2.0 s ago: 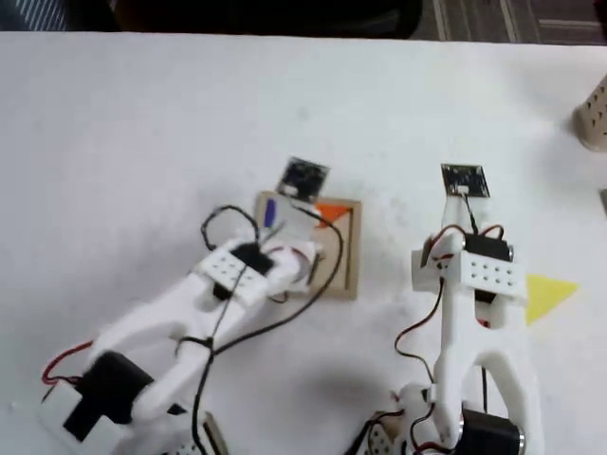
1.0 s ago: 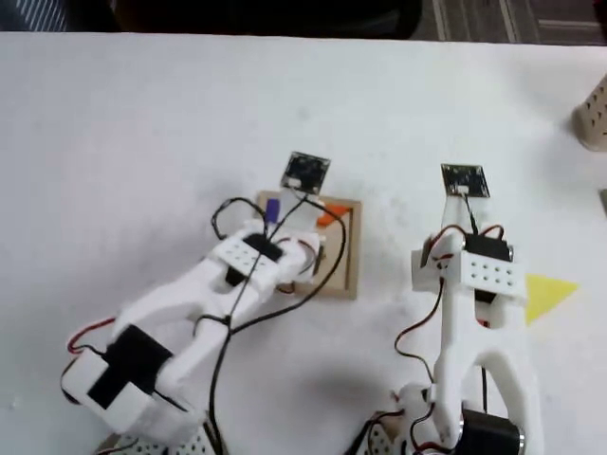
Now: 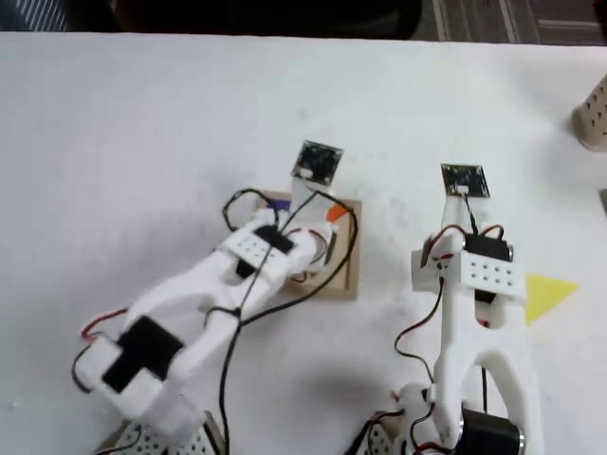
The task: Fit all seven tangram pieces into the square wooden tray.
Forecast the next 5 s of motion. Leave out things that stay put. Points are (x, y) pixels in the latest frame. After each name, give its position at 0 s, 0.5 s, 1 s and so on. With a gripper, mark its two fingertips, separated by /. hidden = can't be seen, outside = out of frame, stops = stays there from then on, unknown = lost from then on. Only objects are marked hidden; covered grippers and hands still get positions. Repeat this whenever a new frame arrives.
left gripper: (305, 236)/(313, 239) (317, 242)/(325, 246) (319, 247)/(326, 251) (317, 255)/(324, 260) (316, 259)/(323, 264) (311, 255)/(318, 260) (317, 254)/(324, 259) (320, 254)/(327, 259) (319, 257)/(326, 262) stops

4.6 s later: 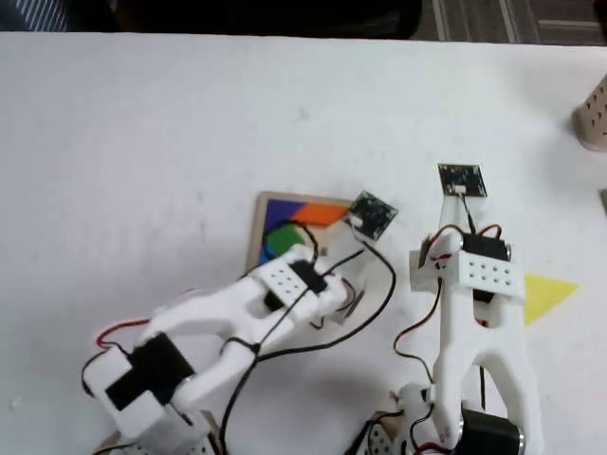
left gripper: (320, 264)/(326, 268) (317, 258)/(324, 262) (315, 253)/(323, 257) (315, 251)/(323, 255) (319, 254)/(326, 258) (323, 258)/(330, 262) (322, 255)/(329, 259) (319, 248)/(326, 252) (320, 246)/(328, 250) (320, 238)/(327, 241) (304, 233)/(312, 236)

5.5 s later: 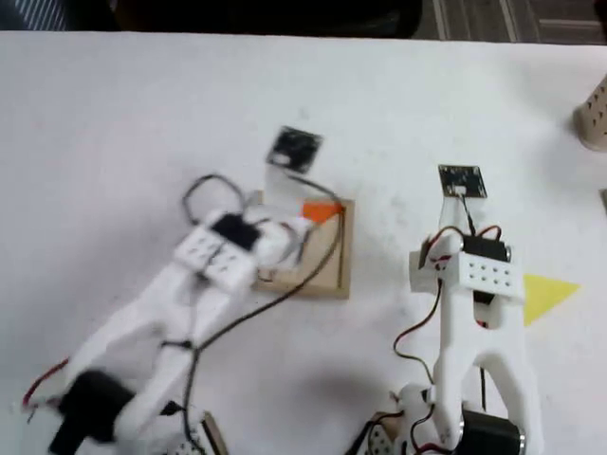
large red triangle: (472, 288) (472, 288) (472, 288) (471, 285) (472, 278) (474, 272) (475, 269) (476, 267) stops
left gripper: (279, 232)/(286, 235) (200, 223)/(208, 224) (211, 217)/(219, 218) (206, 216)/(213, 217) stops
right gripper: (448, 270)/(456, 270) (466, 265)/(475, 265) (491, 282)/(506, 279) (479, 298)/(505, 283) (480, 292)/(508, 276) (481, 287)/(510, 269) (481, 285)/(509, 266) (482, 284)/(508, 263) (489, 282)/(512, 263) stops

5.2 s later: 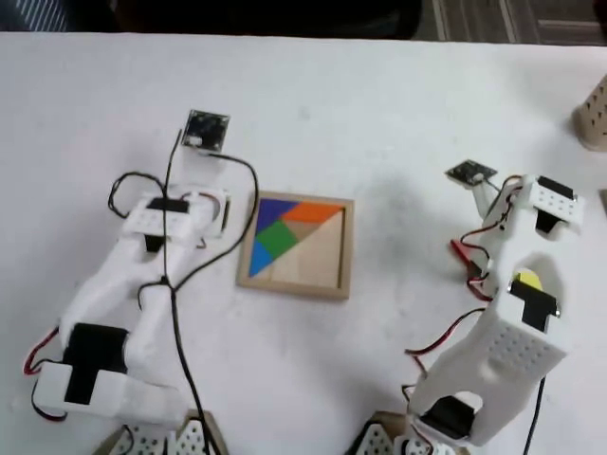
large red triangle: (480, 264) (480, 264) (481, 265) (479, 266) (477, 266) (477, 266) (481, 265) (482, 265) (482, 266) (484, 281) (488, 300)

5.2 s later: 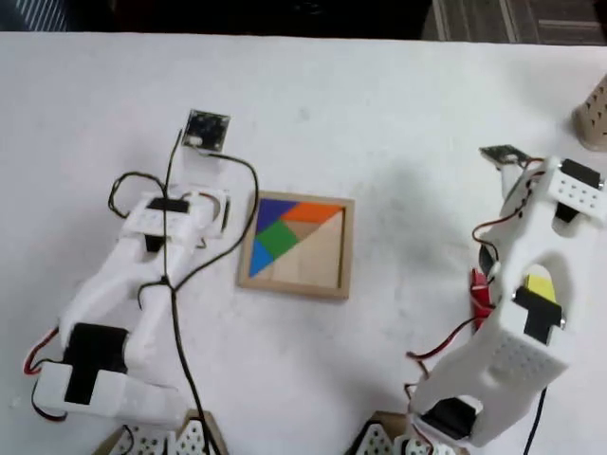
large red triangle: (489, 309) (489, 309) (485, 303) (464, 288) (457, 288) (453, 289) (452, 284) (456, 270) (460, 257) stops
right gripper: (499, 280)/(517, 265) (513, 310)/(529, 298) (516, 315)/(531, 305) (497, 283)/(512, 275) (489, 285)/(505, 280) (482, 292)/(500, 291) (480, 286)/(500, 286) (484, 263)/(504, 263) (486, 241)/(508, 241) (482, 243)/(512, 250) (458, 240)/(494, 251)

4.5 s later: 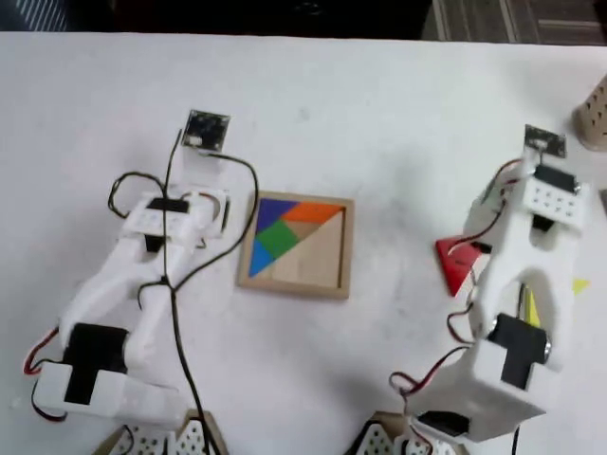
large red triangle: (460, 257) (460, 257) (459, 256) (454, 251) (452, 250) (438, 242) (424, 235) (397, 232) (340, 248) (322, 260) (319, 262)
left gripper: (206, 216)/(213, 217) (206, 216)/(213, 217) (206, 216)/(213, 217) (206, 216)/(213, 217) (206, 216)/(213, 217) (206, 216)/(213, 217) (206, 216)/(213, 217) (204, 215)/(211, 216) (196, 213)/(203, 214) (191, 212)/(199, 213) (191, 211)/(198, 212)
right gripper: (484, 244)/(513, 250) (459, 240)/(495, 250) (450, 236)/(480, 255) (445, 234)/(471, 251) (445, 233)/(466, 249) (431, 228)/(454, 241) (418, 222)/(441, 232) (388, 223)/(413, 227) (326, 246)/(350, 237) (310, 264)/(331, 247) (311, 270)/(326, 248)

